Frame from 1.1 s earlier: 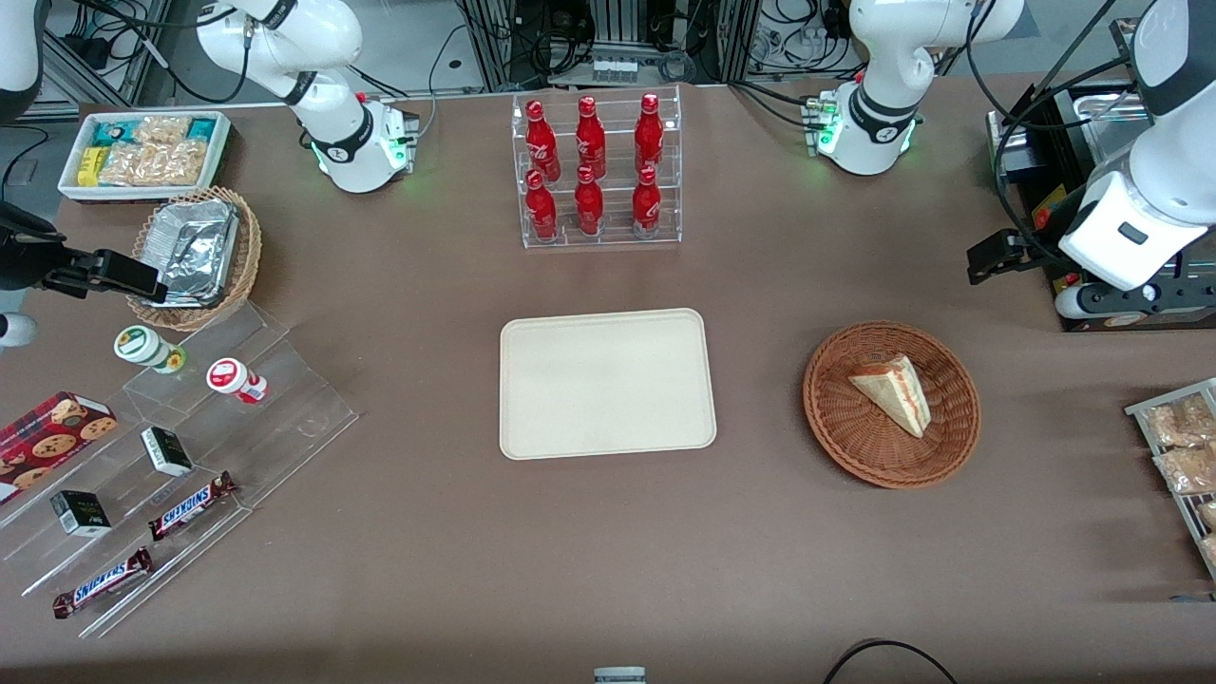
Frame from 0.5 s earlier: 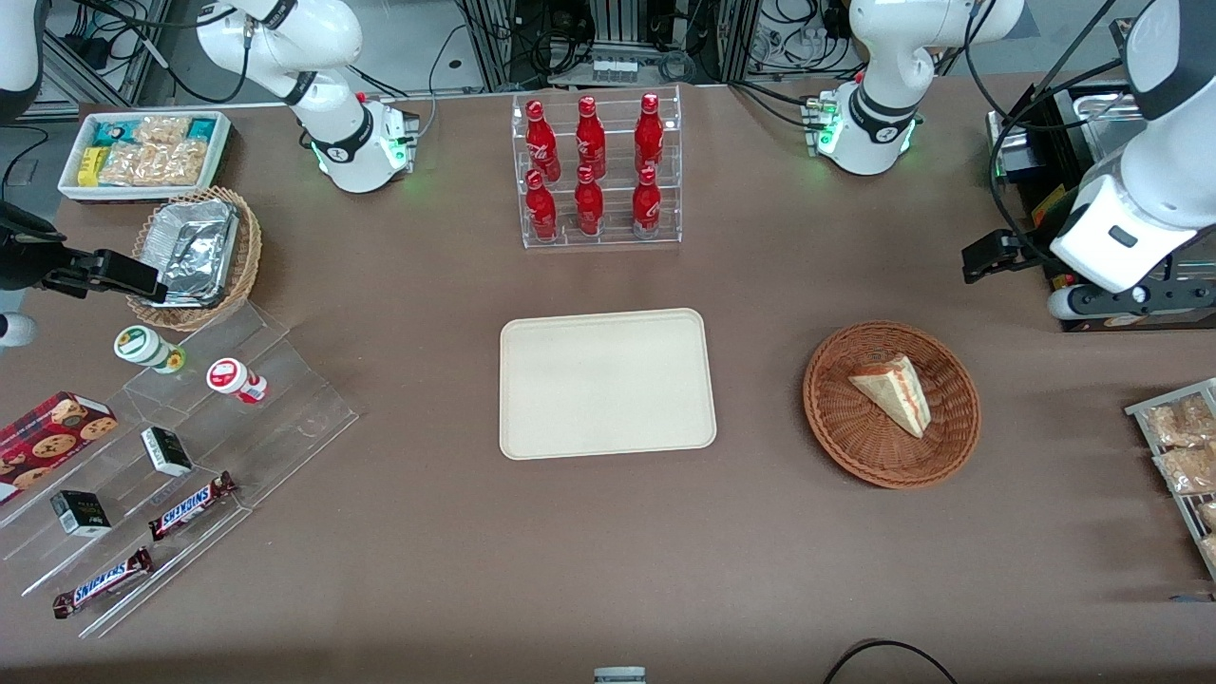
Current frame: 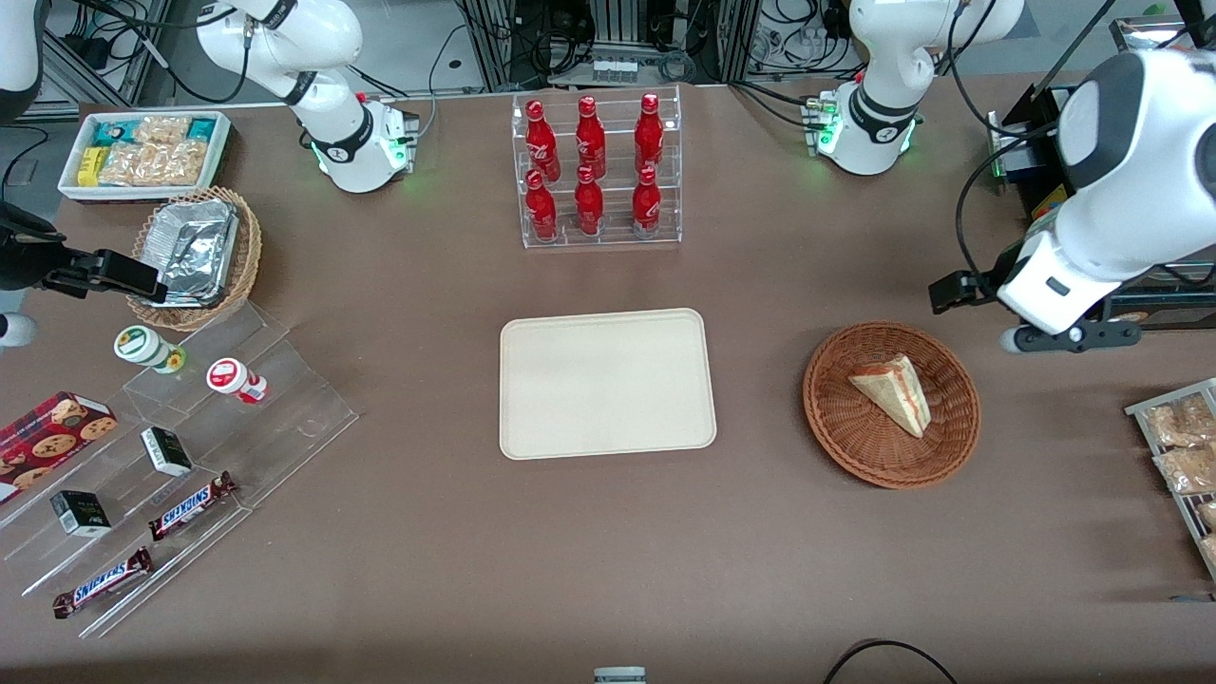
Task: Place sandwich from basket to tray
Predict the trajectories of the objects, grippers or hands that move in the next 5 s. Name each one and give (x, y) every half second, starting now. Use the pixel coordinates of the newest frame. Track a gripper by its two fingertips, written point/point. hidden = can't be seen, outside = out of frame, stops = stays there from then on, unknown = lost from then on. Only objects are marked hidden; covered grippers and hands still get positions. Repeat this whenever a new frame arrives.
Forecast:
triangular sandwich: (895, 393) (895, 393) (895, 393) (895, 393) (895, 393) (895, 393) (895, 393) (896, 388) (854, 384) (771, 387) (688, 391)
gripper: (937, 308)/(1004, 303) (912, 337)/(973, 332) (901, 353)/(956, 341) (901, 375)/(941, 343) (890, 379)/(926, 344) (884, 389)/(918, 355) (877, 394)/(907, 363) (885, 374)/(898, 362) (878, 365)/(886, 361) (777, 356)/(786, 354) (683, 354)/(692, 352)

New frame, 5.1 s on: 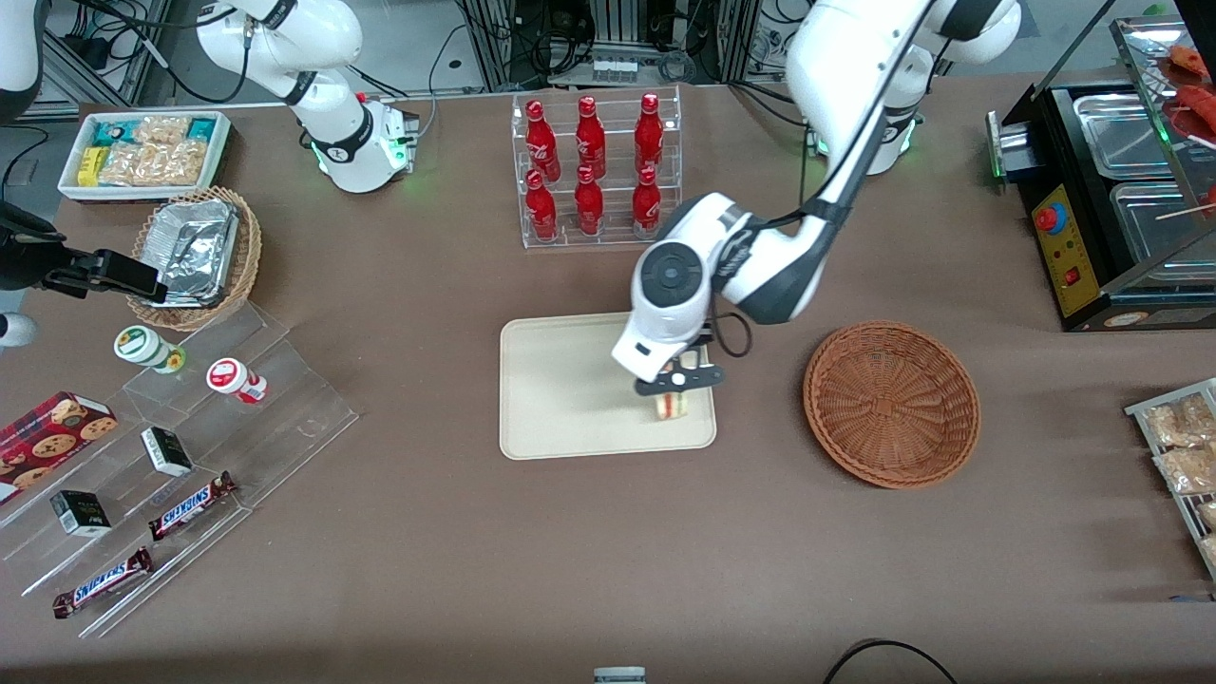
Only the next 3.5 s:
triangular sandwich: (669, 391) (619, 387) stops
gripper: (664, 354)/(673, 352) (611, 357)/(619, 355) (604, 357)/(612, 355) (599, 365)/(622, 359) (579, 366)/(632, 354) (632, 379)/(690, 362) (743, 377)/(805, 366) (836, 355)/(901, 350)

